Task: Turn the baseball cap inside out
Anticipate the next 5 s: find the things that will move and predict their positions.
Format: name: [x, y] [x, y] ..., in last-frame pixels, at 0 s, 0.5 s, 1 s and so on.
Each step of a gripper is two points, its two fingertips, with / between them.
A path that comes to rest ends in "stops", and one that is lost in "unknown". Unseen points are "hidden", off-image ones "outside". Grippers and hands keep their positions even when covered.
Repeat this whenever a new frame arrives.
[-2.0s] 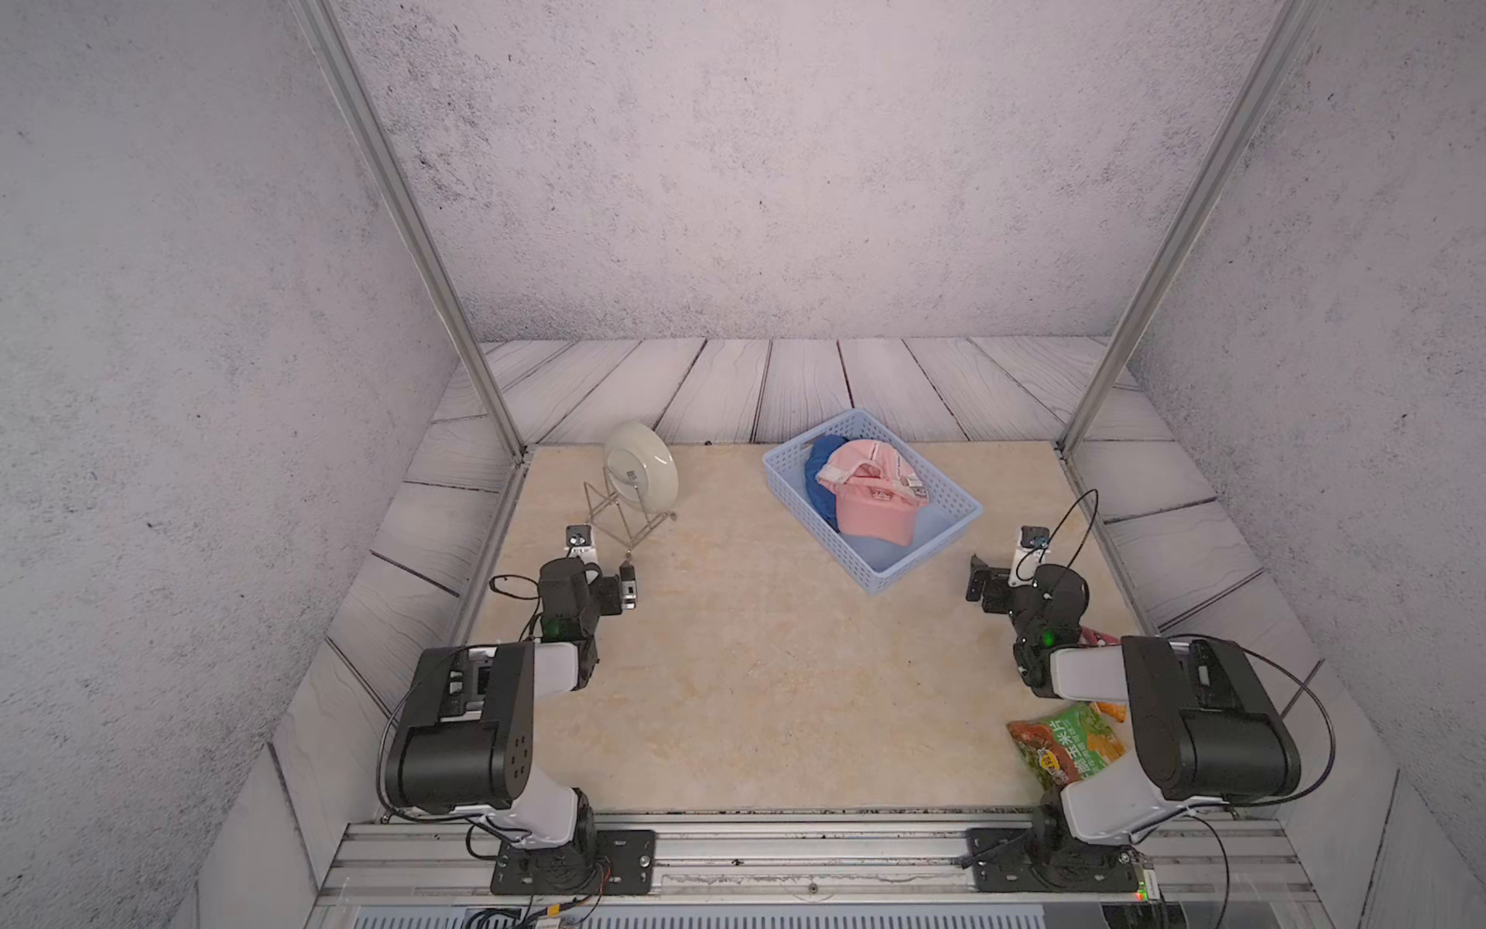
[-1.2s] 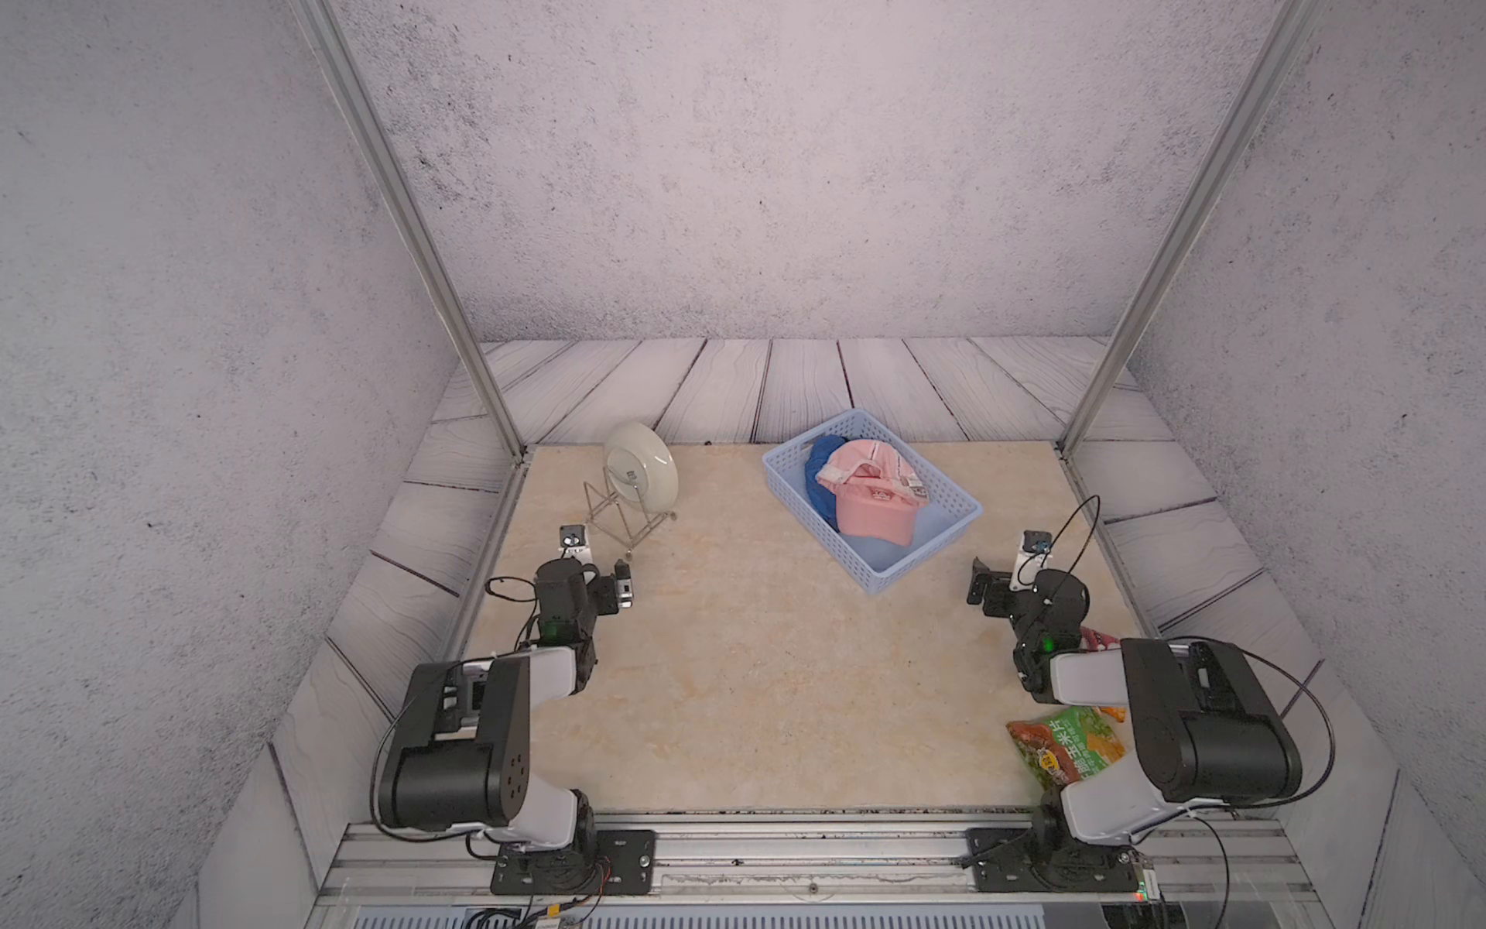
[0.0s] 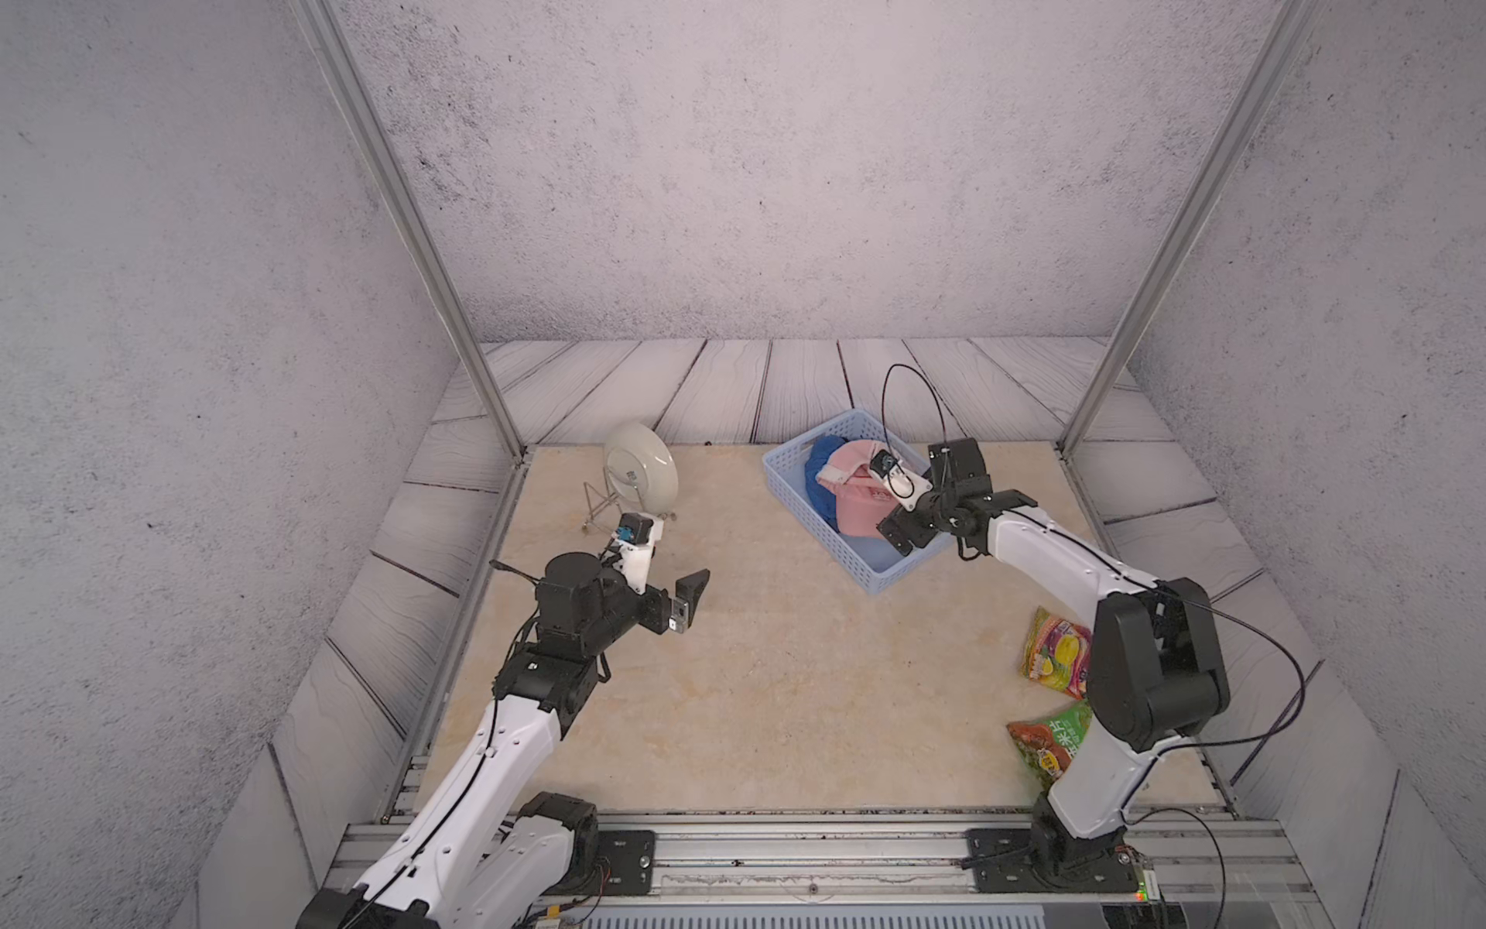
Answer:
pink baseball cap: [873, 488] [873, 488] [871, 483] [871, 483] [859, 464] [844, 439] [827, 436] [808, 446] [778, 453] [796, 469] [796, 499]
robot's left gripper: [655, 550]/[708, 574] [658, 556]/[710, 582] [656, 558]/[708, 584] [651, 557]/[705, 579] [648, 520]/[699, 512] [725, 512]/[754, 479] [784, 487]/[806, 451] [803, 466]/[804, 465] [773, 474]/[776, 473] [777, 499]/[779, 499] [779, 527]/[781, 527]
robot's right gripper: [882, 527]/[919, 486] [876, 548]/[894, 498] [877, 522]/[882, 501] [881, 492]/[882, 489] [896, 459]/[897, 456] [891, 454]/[894, 451] [857, 485]/[861, 482] [847, 500]/[850, 497] [851, 560]/[905, 524] [822, 533]/[877, 496] [808, 490]/[862, 459]

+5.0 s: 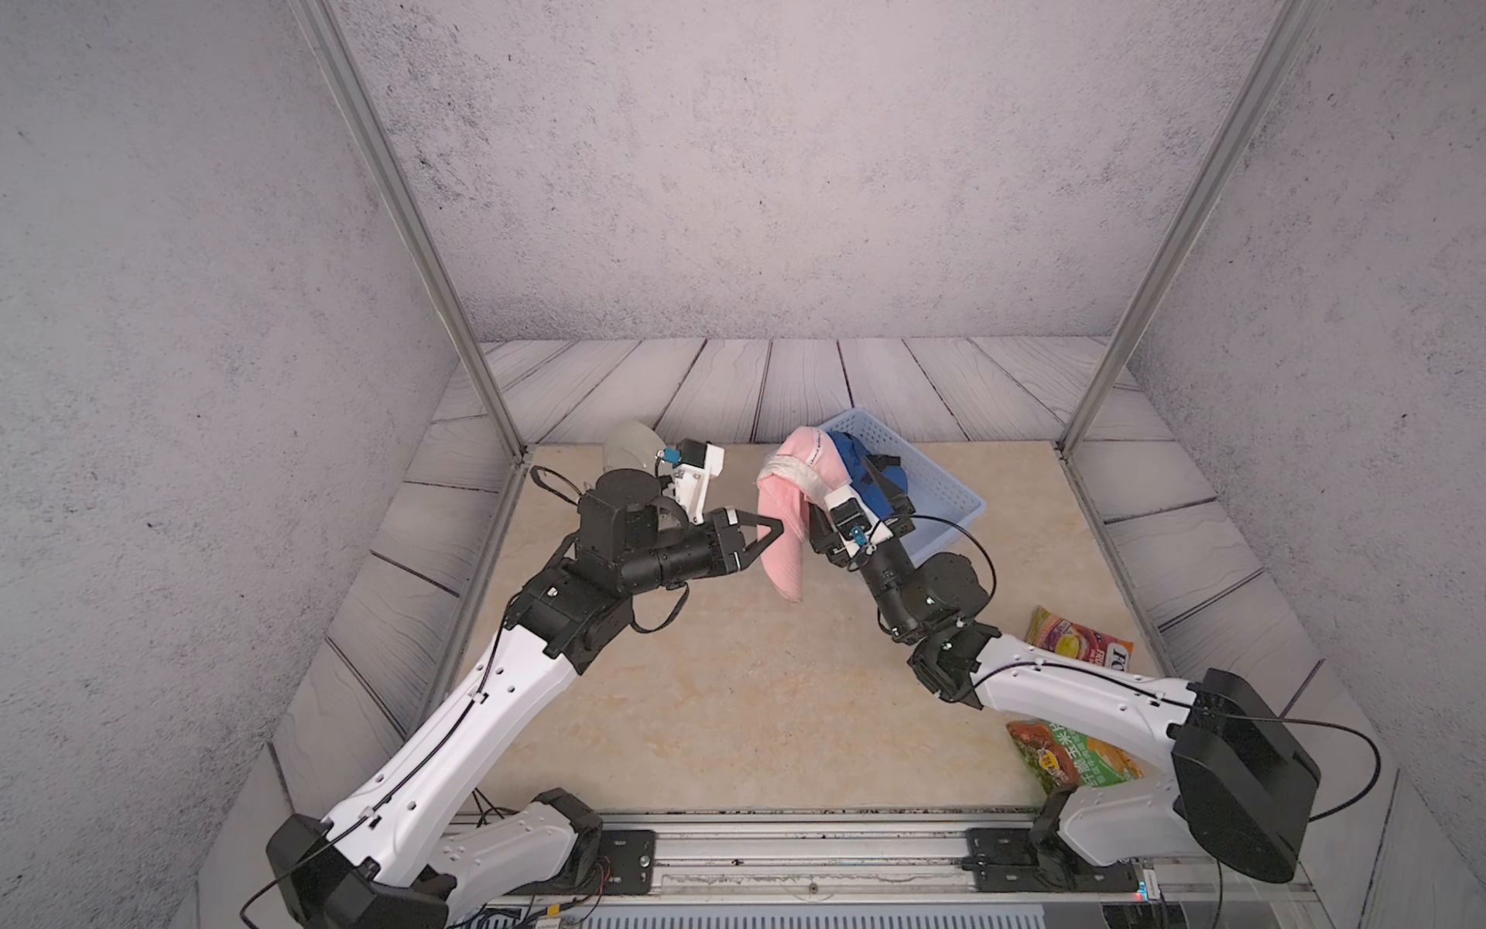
pink baseball cap: [796, 499] [803, 516] [796, 546] [788, 555] [792, 575] [822, 631] [841, 675] [843, 685] [840, 632] [840, 588] [836, 581]
robot's left gripper: [779, 527]/[781, 527] [786, 537]/[788, 537] [769, 566]/[771, 566] [744, 585]/[746, 588] [755, 585]/[758, 589] [761, 588]/[785, 634] [817, 607]/[828, 663] [853, 648]/[853, 653] [838, 594]/[840, 596] [828, 546]/[830, 547] [833, 537]/[834, 538]
robot's right gripper: [808, 490]/[862, 459] [818, 492]/[832, 480] [825, 531]/[828, 526] [805, 601]/[806, 596] [821, 607]/[822, 602] [839, 630]/[840, 625] [850, 658]/[849, 653] [858, 664]/[858, 659] [876, 640]/[906, 576] [877, 572]/[935, 528] [857, 553]/[917, 515]

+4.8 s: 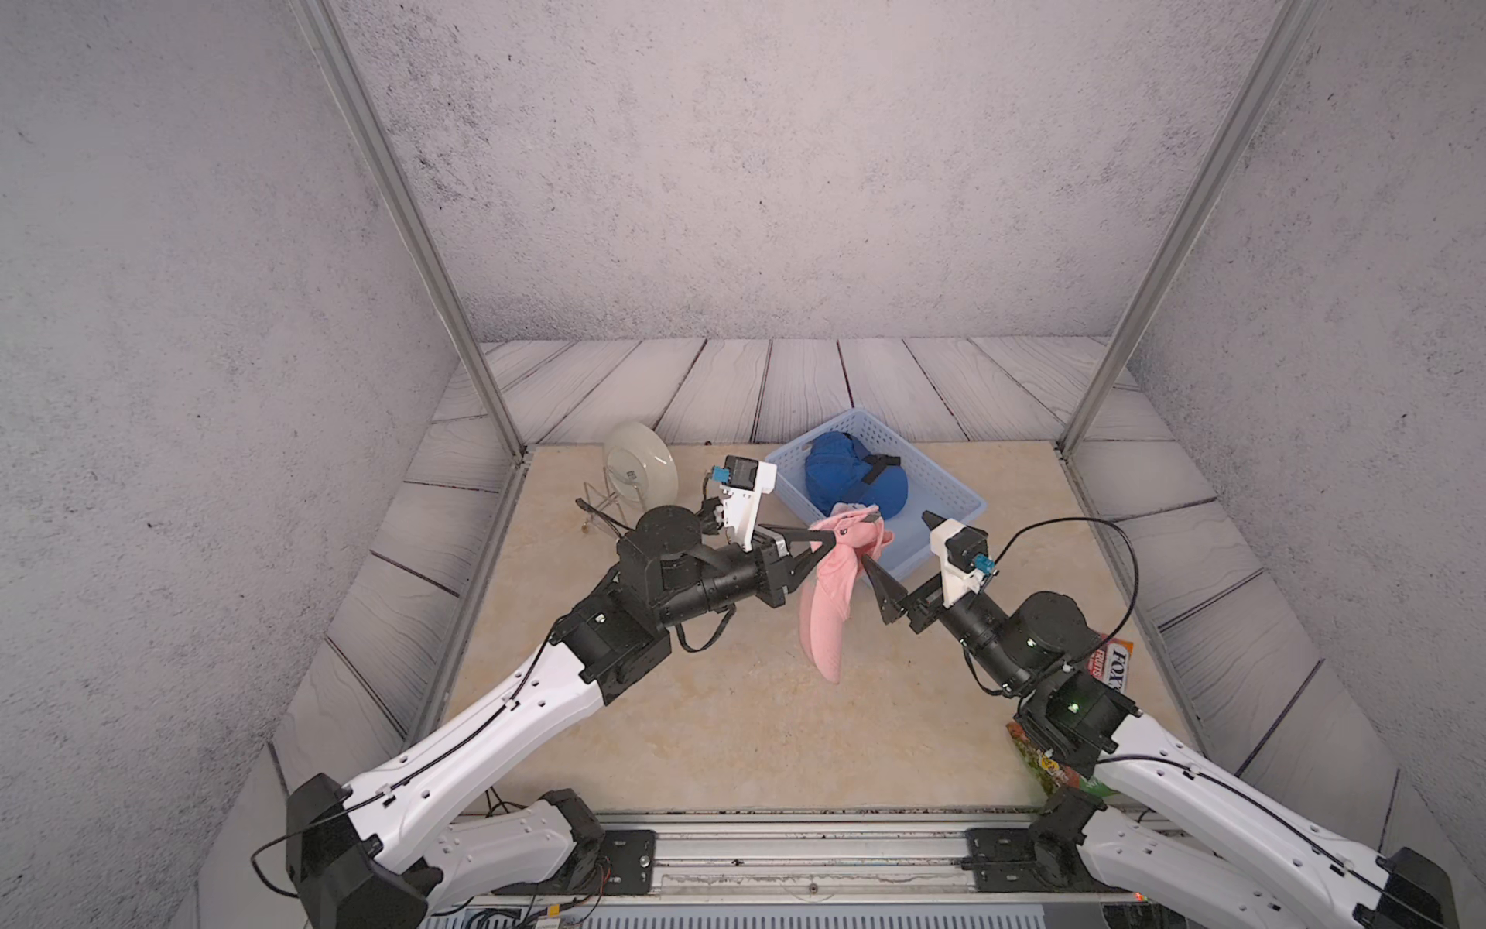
pink baseball cap: [838, 581] [833, 581] [820, 599] [824, 588] [789, 596] [773, 590] [775, 571] [766, 579] [759, 598] [757, 626] [769, 620]
robot's left gripper: [832, 538]/[833, 539] [832, 536]/[834, 537] [839, 545]/[841, 546] [829, 541]/[831, 542] [764, 533]/[765, 534] [763, 523]/[764, 524] [745, 516]/[747, 516] [742, 521]/[743, 521] [751, 550]/[752, 550] [761, 576]/[762, 576] [707, 551]/[720, 555]
robot's right gripper: [864, 555]/[924, 515] [867, 540]/[900, 521] [842, 551]/[874, 528] [841, 558]/[849, 552] [837, 598]/[838, 595] [812, 649]/[812, 647] [831, 656]/[829, 618] [853, 605]/[884, 548] [807, 585]/[826, 534] [789, 611]/[794, 576] [803, 615]/[804, 612]

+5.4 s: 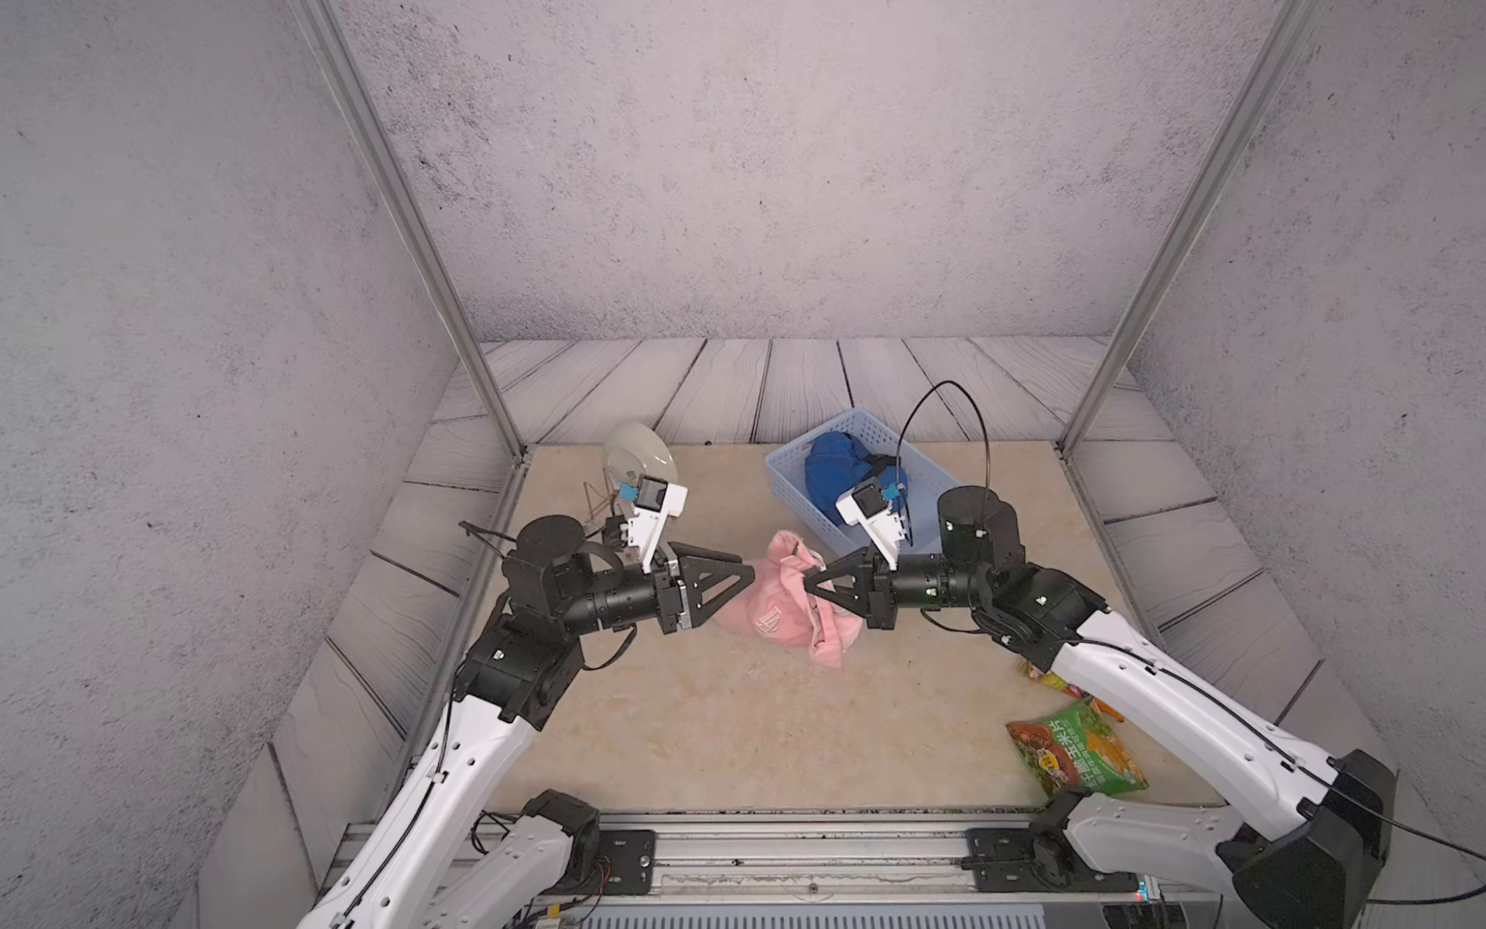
pink baseball cap: [785, 599] [800, 603] [789, 594] [764, 559] [771, 551] [768, 548] [764, 570] [773, 579] [747, 563] [742, 576] [752, 595]
robot's left gripper: [739, 561]/[752, 572] [807, 596]/[815, 602] [823, 588]/[824, 590] [772, 515]/[774, 514] [773, 494]/[775, 492] [773, 493]/[774, 491] [743, 500]/[744, 499] [778, 520]/[779, 519] [744, 518]/[746, 516] [747, 538]/[749, 536] [761, 549]/[763, 546]
robot's right gripper: [806, 584]/[807, 582] [800, 575]/[801, 574] [806, 559]/[817, 544] [851, 595]/[887, 548] [827, 586]/[859, 538] [811, 569]/[822, 548] [799, 588]/[799, 585] [810, 632]/[809, 630] [844, 616]/[872, 570] [792, 590]/[838, 535] [750, 580]/[792, 528]

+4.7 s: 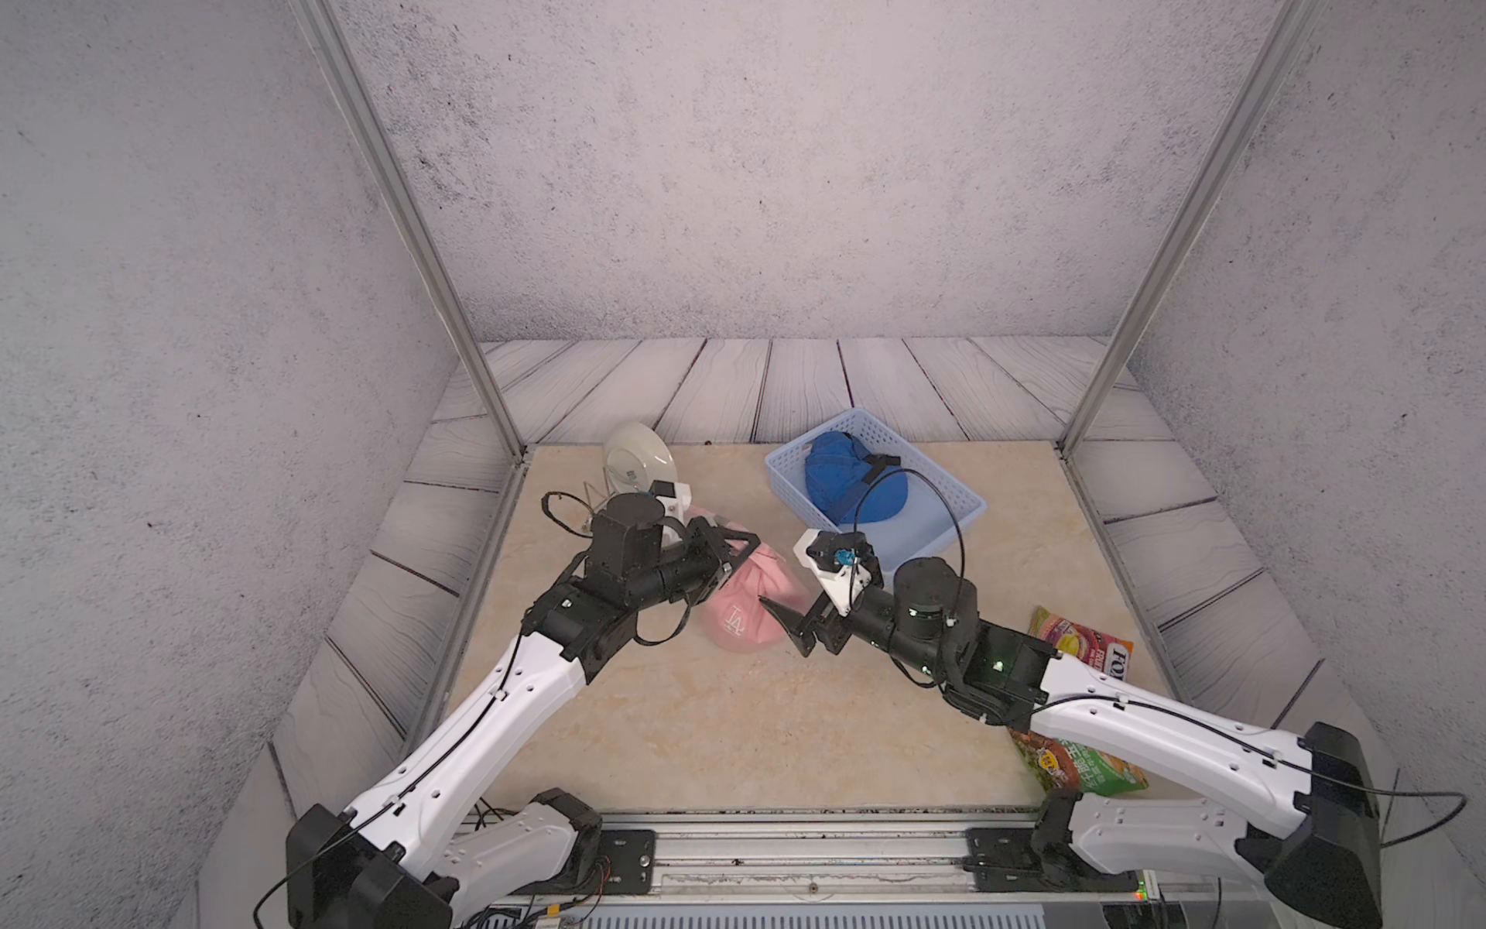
pink baseball cap: [752, 592] [752, 597] [770, 598] [789, 585] [794, 597] [783, 597] [776, 611] [771, 630] [771, 646] [788, 651] [811, 589]
robot's left gripper: [756, 544]/[757, 541] [760, 548]/[762, 545] [727, 542]/[757, 530] [740, 579]/[766, 597] [766, 576]/[793, 598] [757, 587]/[758, 588] [754, 577]/[756, 578] [763, 578]/[764, 579] [770, 607]/[772, 609] [760, 595]/[783, 617] [706, 597]/[740, 580]
robot's right gripper: [764, 597]/[810, 539] [762, 573]/[781, 549] [779, 569]/[782, 566] [800, 558]/[802, 557] [794, 565]/[795, 564] [838, 549]/[842, 547] [878, 556]/[893, 551] [877, 572]/[900, 541] [801, 608]/[817, 568] [792, 600]/[793, 598] [829, 547]/[830, 545]

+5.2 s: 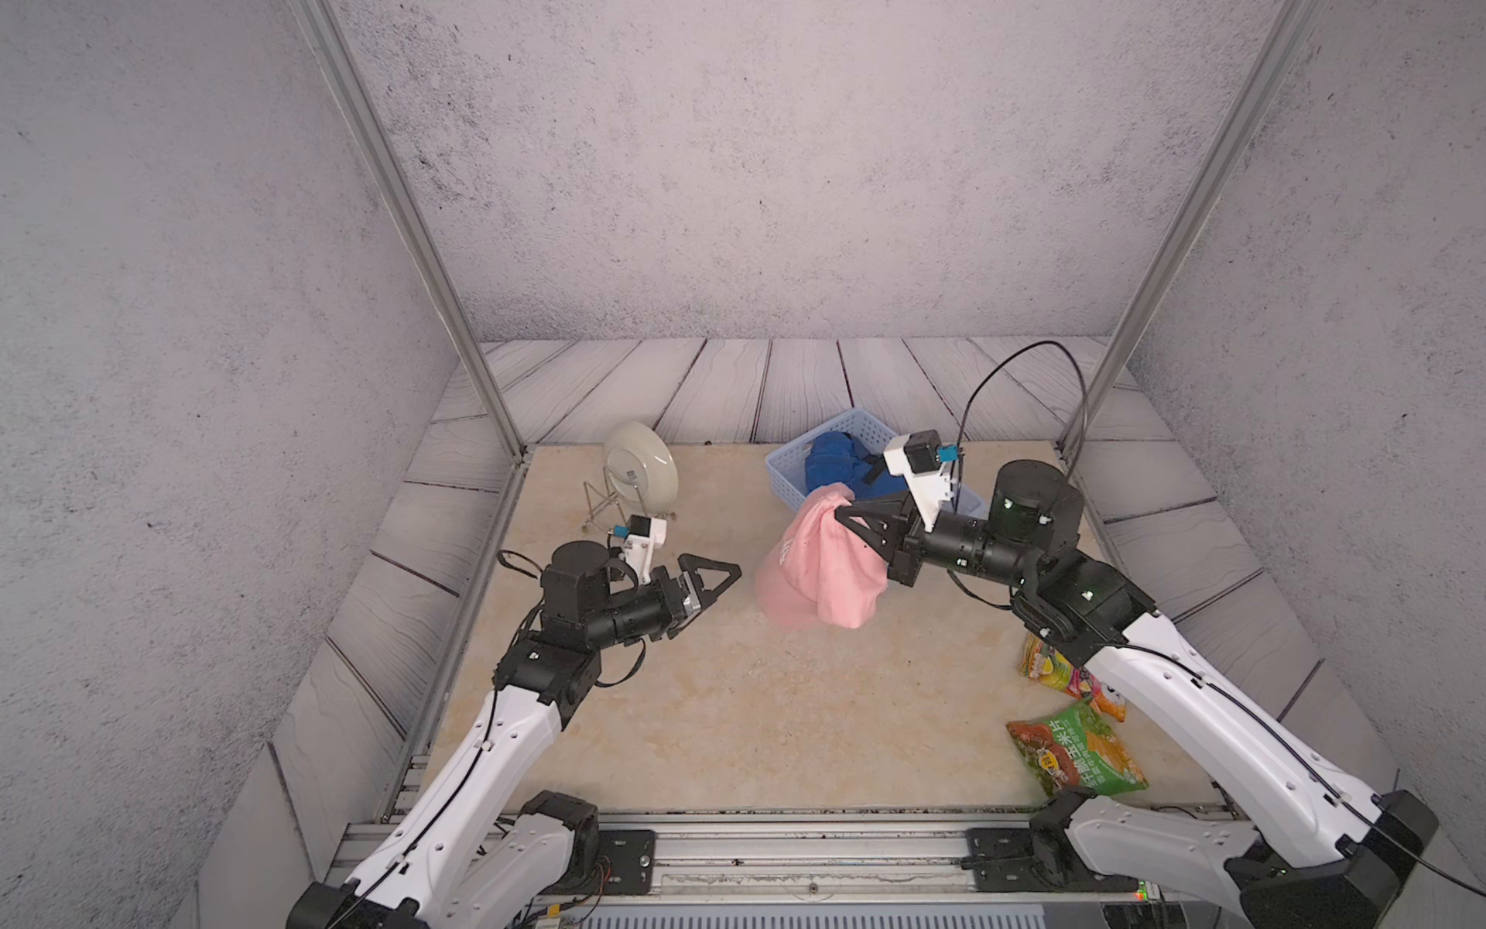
pink baseball cap: [820, 562] [820, 551] [820, 549] [823, 552] [811, 548] [767, 568] [784, 578] stops
robot's left gripper: [715, 595]/[739, 571] [763, 572]/[769, 557] [729, 525]/[729, 524] [755, 548]/[758, 539] [747, 556]/[748, 555] [731, 572]/[732, 571] stops
robot's right gripper: [836, 513]/[837, 511] [845, 475]/[846, 473] [865, 519]/[866, 517] [854, 527]/[855, 525] [868, 521]/[870, 519] [886, 546]/[920, 526] [855, 568]/[870, 577] [842, 563]/[851, 571] [834, 577]/[843, 582] [825, 577]/[840, 572] [825, 564]/[830, 562]

